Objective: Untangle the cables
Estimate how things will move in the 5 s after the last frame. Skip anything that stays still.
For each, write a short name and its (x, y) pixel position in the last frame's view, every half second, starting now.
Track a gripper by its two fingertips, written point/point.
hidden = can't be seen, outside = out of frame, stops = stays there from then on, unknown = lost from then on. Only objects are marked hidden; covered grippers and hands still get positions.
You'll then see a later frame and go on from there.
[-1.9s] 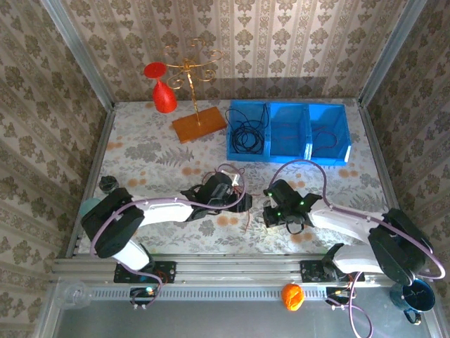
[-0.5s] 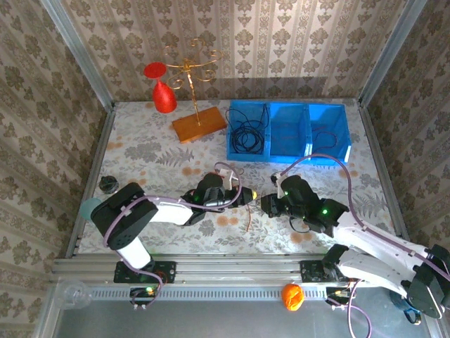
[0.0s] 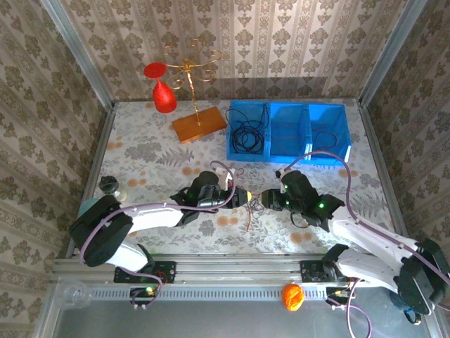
thin black cable: (256, 206) (252, 204) (261, 198) (255, 180) (239, 156) (243, 132) (246, 129) (247, 131) stops
robot's left gripper: (250, 195)/(250, 195) (243, 192)/(243, 192) (212, 173)/(212, 173) (193, 185)/(204, 183) (189, 191)/(201, 189) (187, 192)/(200, 190) (186, 192)/(199, 190) (186, 197)/(199, 193) (192, 203)/(201, 201) (197, 203)/(202, 203) (196, 206)/(203, 206)
robot's right gripper: (265, 194)/(275, 193) (257, 201)/(259, 200) (254, 181)/(254, 181) (257, 160)/(258, 160) (249, 140)/(249, 140) (250, 111)/(250, 111) (253, 107)/(261, 107) (244, 133)/(255, 131) (235, 193)/(246, 189) (237, 183)/(249, 181) (241, 182)/(242, 182)

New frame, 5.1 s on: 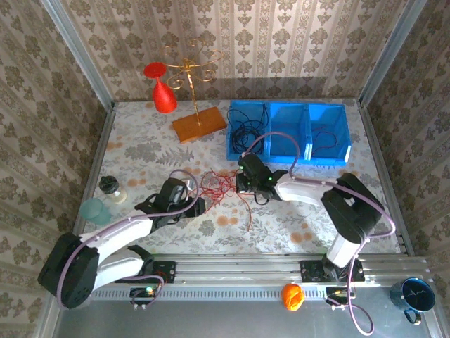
red cable: (231, 192) (231, 192) (231, 193) (235, 188) (241, 191) (245, 207) (248, 201) (253, 183) (271, 176) (281, 170) (259, 152)
thin red cable: (217, 189) (217, 189) (217, 189) (220, 188) (228, 192) (232, 202) (230, 203) (219, 201) (202, 196) (209, 197) (227, 206)
red cable: (222, 189) (222, 189) (222, 189) (223, 191) (225, 199) (226, 207) (226, 205) (220, 195) (202, 193) (188, 201) (188, 201)
robot's left gripper: (194, 206)/(204, 205) (193, 202)/(204, 201) (193, 204)/(205, 203) (191, 203)/(203, 202) (193, 204)/(207, 204) (202, 203)/(216, 204) (214, 201)/(214, 201) (198, 189)/(198, 189) (186, 183)/(203, 183) (207, 183)/(224, 187) (231, 183)/(242, 187)
robot's right gripper: (241, 179)/(241, 179) (241, 167)/(251, 166) (228, 179)/(241, 179) (233, 172)/(234, 172) (239, 167)/(241, 167) (238, 194)/(245, 192) (243, 189)/(243, 189) (283, 152)/(284, 152) (294, 152)/(295, 152) (283, 127)/(283, 127) (269, 126)/(269, 126)

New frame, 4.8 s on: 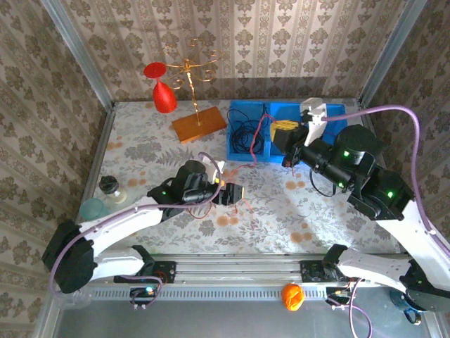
red cable: (259, 152) (258, 151) (251, 157) (253, 158) (250, 157) (246, 157) (243, 159) (247, 156) (259, 146) (286, 130) (313, 114)
thin red cable: (228, 201) (225, 213) (221, 213) stops
robot's left gripper: (224, 183)/(242, 189) (232, 183)/(235, 183) (231, 158)/(232, 159) (239, 152)/(240, 152) (242, 145)/(243, 145) (243, 146)/(243, 147) (243, 150)/(243, 150) (235, 151)/(240, 152) (193, 166)/(209, 165) (182, 187)/(200, 184) (183, 191)/(201, 187)
robot's right gripper: (274, 123)/(275, 123) (274, 124)/(275, 124) (267, 145)/(267, 145) (262, 157)/(263, 157) (253, 167)/(257, 164) (238, 171)/(246, 164) (237, 170)/(246, 163) (242, 164)/(242, 164) (262, 145)/(263, 145) (279, 113)/(280, 113) (316, 106)/(316, 106)

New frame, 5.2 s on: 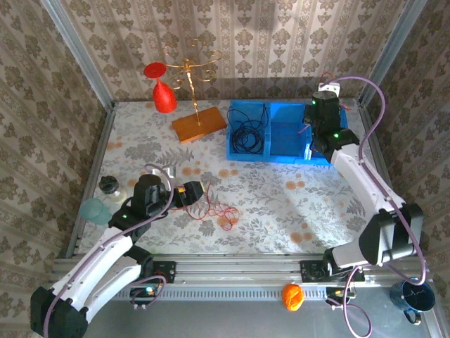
red cable: (323, 108) (322, 119) (319, 131) (321, 132) stops
thin red cable: (221, 213) (221, 213) (221, 213) (221, 213) (221, 213) (221, 213) (221, 213) (221, 212) (223, 208) (225, 204) (227, 202)
robot's left gripper: (184, 190)/(202, 186) (187, 189)/(204, 184) (189, 188)/(207, 183) (190, 185)/(208, 180) (188, 191)/(201, 186) (193, 205)/(206, 202) (194, 195)/(206, 194) (177, 200)/(198, 194) (189, 196)/(207, 194) (209, 189)/(221, 194) (223, 184)/(227, 188)
robot's right gripper: (322, 104)/(323, 104) (332, 109)/(333, 109) (321, 119)/(326, 120) (317, 119)/(329, 124) (250, 175)/(260, 172) (220, 214)/(227, 207) (220, 196)/(221, 196) (216, 207)/(224, 201) (220, 197)/(221, 197) (228, 183)/(228, 182) (228, 183)/(228, 183)

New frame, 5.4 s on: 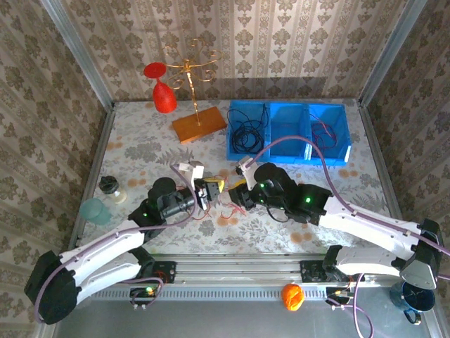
thin red cable: (228, 200) (222, 196) (216, 192) (211, 186) (209, 169) (210, 171) (194, 181) (230, 184) (261, 183) (267, 194) (271, 200)
robot's left gripper: (223, 181)/(223, 182) (217, 174)/(217, 174) (209, 169)/(209, 170) (178, 150)/(178, 150) (144, 147)/(144, 147) (142, 146)/(142, 145) (200, 156)/(200, 156) (261, 157)/(261, 157) (291, 147)/(291, 147) (276, 178)/(277, 178) (259, 190)/(273, 196)
robot's right gripper: (231, 188)/(236, 184) (236, 202)/(250, 194) (221, 200)/(224, 197) (240, 202)/(241, 202) (287, 180)/(287, 180) (300, 180)/(302, 182) (280, 190)/(286, 191) (285, 182)/(292, 184) (301, 180)/(309, 183) (300, 184)/(310, 188) (291, 187)/(305, 190)

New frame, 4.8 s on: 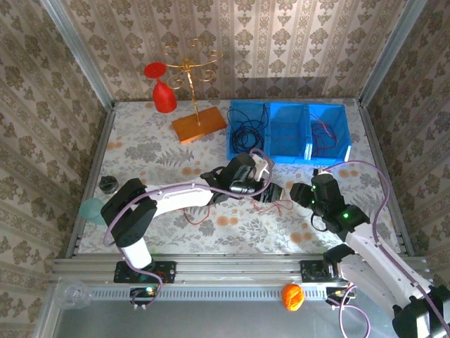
thin red cable: (271, 200) (271, 201) (270, 201) (276, 196) (288, 158) (316, 127) (321, 133) (322, 137) stops
robot's left gripper: (271, 188)/(281, 192) (227, 186)/(243, 191) (213, 190)/(228, 194) (212, 189)/(227, 193) (211, 189)/(226, 193) (207, 186)/(222, 190) (204, 185)/(219, 189) (202, 187)/(218, 190) (168, 193)/(184, 186) (163, 202)/(171, 196) (168, 193)/(169, 193)
robot's right gripper: (296, 187)/(308, 190) (278, 190)/(297, 191) (266, 201)/(290, 197) (279, 196)/(279, 196) (284, 161)/(284, 161) (319, 109)/(319, 110) (329, 115)/(330, 115) (322, 121)/(332, 127) (245, 171)/(259, 168) (189, 198)/(202, 189) (205, 202)/(218, 194)

